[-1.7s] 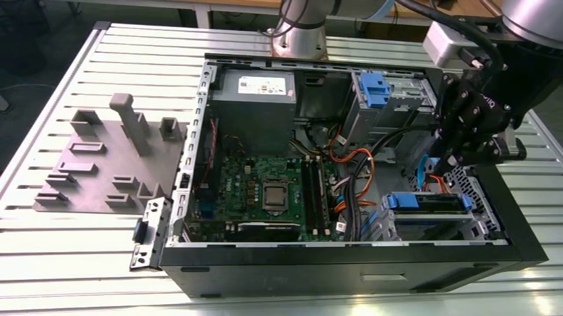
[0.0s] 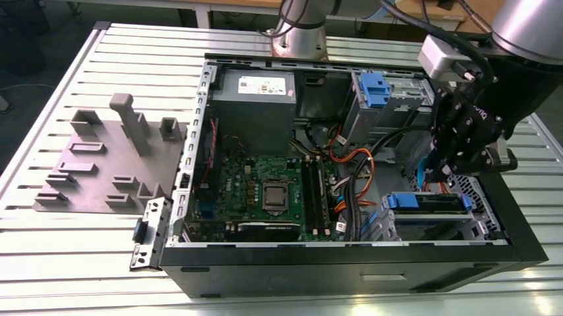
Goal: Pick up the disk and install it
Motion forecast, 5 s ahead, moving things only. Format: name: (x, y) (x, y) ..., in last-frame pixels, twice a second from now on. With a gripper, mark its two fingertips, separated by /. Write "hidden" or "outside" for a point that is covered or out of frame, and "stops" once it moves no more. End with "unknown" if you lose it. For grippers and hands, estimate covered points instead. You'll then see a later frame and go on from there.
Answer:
gripper: (432, 167)/(438, 179) (433, 172)/(435, 176) (433, 174)/(435, 178) (433, 178)/(434, 182) (432, 178)/(433, 182) (431, 178)/(433, 182) (431, 178)/(433, 182) (432, 180)/(434, 184) stops

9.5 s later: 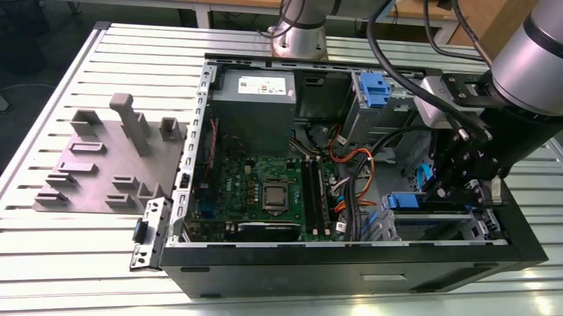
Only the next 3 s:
gripper: (432, 192)/(433, 196) (431, 193)/(433, 197) (431, 193)/(433, 197) (431, 189)/(435, 198) (435, 185)/(439, 194) (440, 180)/(444, 189) (441, 180)/(444, 188)

